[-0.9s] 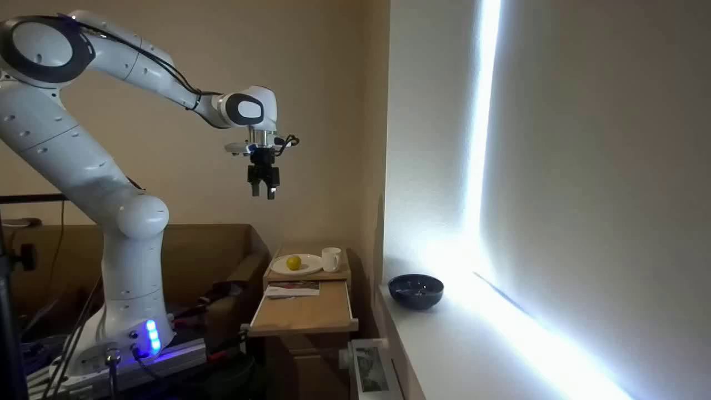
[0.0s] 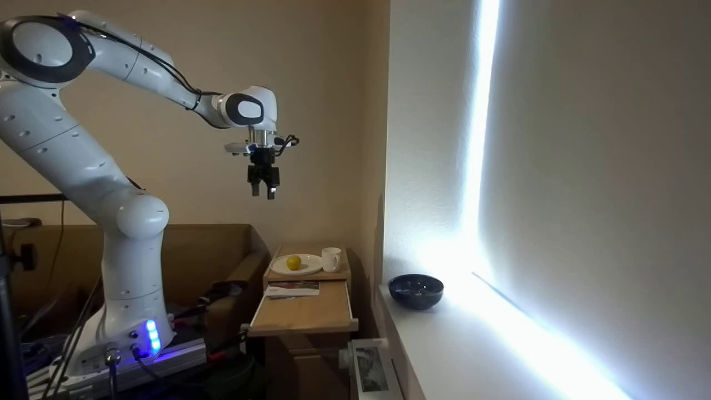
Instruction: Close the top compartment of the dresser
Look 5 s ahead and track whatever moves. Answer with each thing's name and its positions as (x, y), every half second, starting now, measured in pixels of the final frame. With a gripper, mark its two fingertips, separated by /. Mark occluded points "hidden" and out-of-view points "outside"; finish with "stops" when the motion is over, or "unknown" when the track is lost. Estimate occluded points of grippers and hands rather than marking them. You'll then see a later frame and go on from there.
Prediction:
wooden dresser drawer: (303, 307) (303, 307) (303, 307) (303, 307) (303, 307) (303, 307) (303, 307) (303, 306) (304, 301) (305, 292) (307, 287)
black two-finger gripper: (256, 196)/(271, 199) (278, 219)/(285, 224) (268, 274)/(264, 281) (271, 279)/(265, 285) (281, 324)/(267, 332) (294, 330)/(276, 337) (306, 335)/(285, 341) (309, 335)/(287, 342) (304, 322)/(284, 329) (288, 296)/(273, 303) (276, 283)/(266, 289)

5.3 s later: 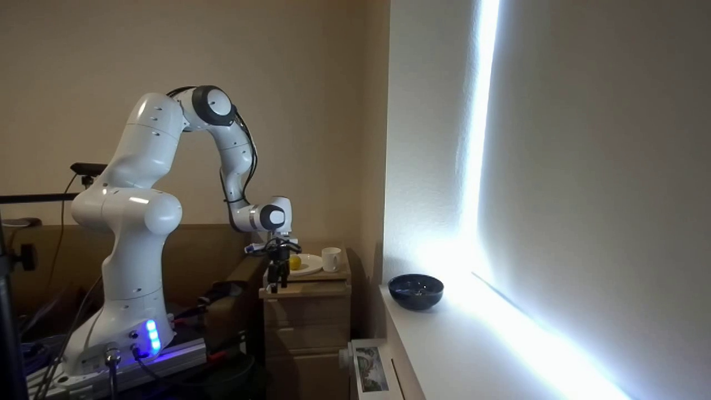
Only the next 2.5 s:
black two-finger gripper: (283, 287)/(273, 292) (284, 291)/(272, 296) (285, 295)/(271, 301) (289, 297)/(273, 304) (295, 298)/(277, 304) (302, 299)/(283, 304)

